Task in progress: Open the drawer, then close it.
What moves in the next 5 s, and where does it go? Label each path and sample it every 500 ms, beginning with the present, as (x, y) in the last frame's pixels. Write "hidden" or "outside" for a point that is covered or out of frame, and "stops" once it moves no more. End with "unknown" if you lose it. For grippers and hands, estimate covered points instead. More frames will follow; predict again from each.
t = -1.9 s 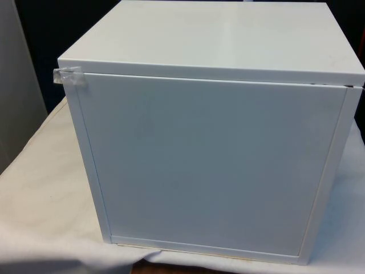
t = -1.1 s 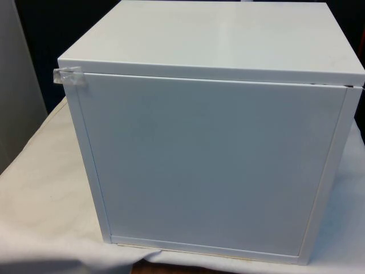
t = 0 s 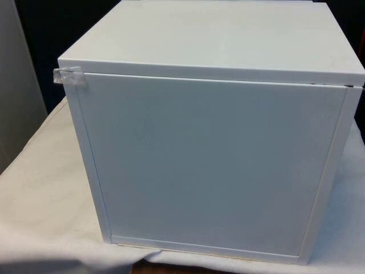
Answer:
white drawer: (226, 23) (228, 19) (229, 16) (230, 13) (231, 11) (231, 11) (232, 10) (233, 9) hidden hidden hidden

